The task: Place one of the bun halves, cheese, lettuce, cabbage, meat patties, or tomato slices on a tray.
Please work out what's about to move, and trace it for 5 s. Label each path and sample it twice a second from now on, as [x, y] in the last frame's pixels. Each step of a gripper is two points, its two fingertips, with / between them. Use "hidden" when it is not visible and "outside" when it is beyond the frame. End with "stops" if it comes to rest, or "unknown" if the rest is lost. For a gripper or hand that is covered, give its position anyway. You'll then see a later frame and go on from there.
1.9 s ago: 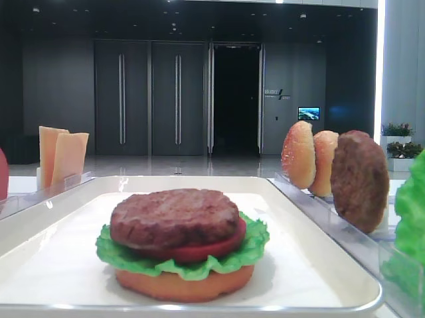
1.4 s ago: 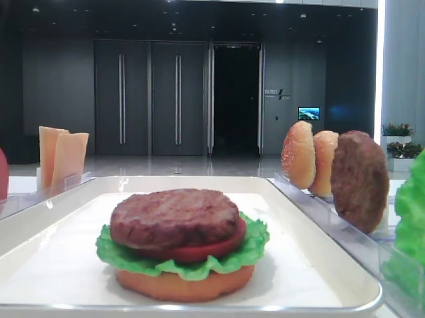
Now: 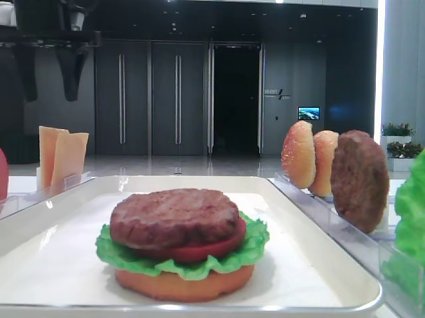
orange cheese slice: [68, 165] [68, 165] [68, 165] [68, 165] [68, 165] [68, 165] [68, 164] [68, 164] [69, 165] [71, 165] [74, 158]
black robot gripper: [31, 101]/[72, 100] [51, 100]/[91, 99] [57, 113]/[97, 113] [58, 128]/[97, 128] [58, 136]/[98, 136] [59, 145]/[96, 145] [65, 146]/[91, 146] [66, 148]/[91, 148] [70, 148]/[88, 148] [75, 147]/[85, 148] [79, 139]/[83, 141]

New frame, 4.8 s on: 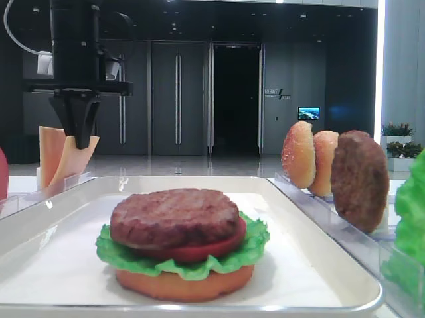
orange cheese slice: [72, 165] [79, 143] [85, 116] [93, 92] [105, 78] [117, 63] [135, 50] [139, 50] [140, 81] [182, 112] [212, 131]
black robot gripper: [78, 147]/[82, 148] [80, 123]/[85, 124] [83, 95]/[88, 96] [90, 71]/[94, 71] [100, 56]/[105, 55] [110, 41]/[116, 39] [128, 24]/[134, 22] [133, 20]/[139, 17] [133, 48]/[139, 45] [170, 76]/[177, 73] [195, 93]/[203, 89]

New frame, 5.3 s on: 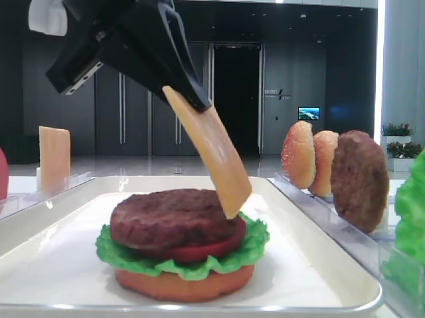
orange cheese slice: [212, 152] [204, 158] [190, 166] [176, 172] [170, 192] [169, 202] stops
black robot gripper: [196, 113]/[205, 109] [187, 120]/[196, 115] [168, 132]/[178, 127] [150, 143]/[160, 137] [121, 158]/[169, 133] [102, 152]/[178, 114] [93, 135]/[181, 92] [70, 99]/[158, 63] [50, 72]/[132, 44] [28, 52]/[106, 29] [3, 34]/[78, 17]

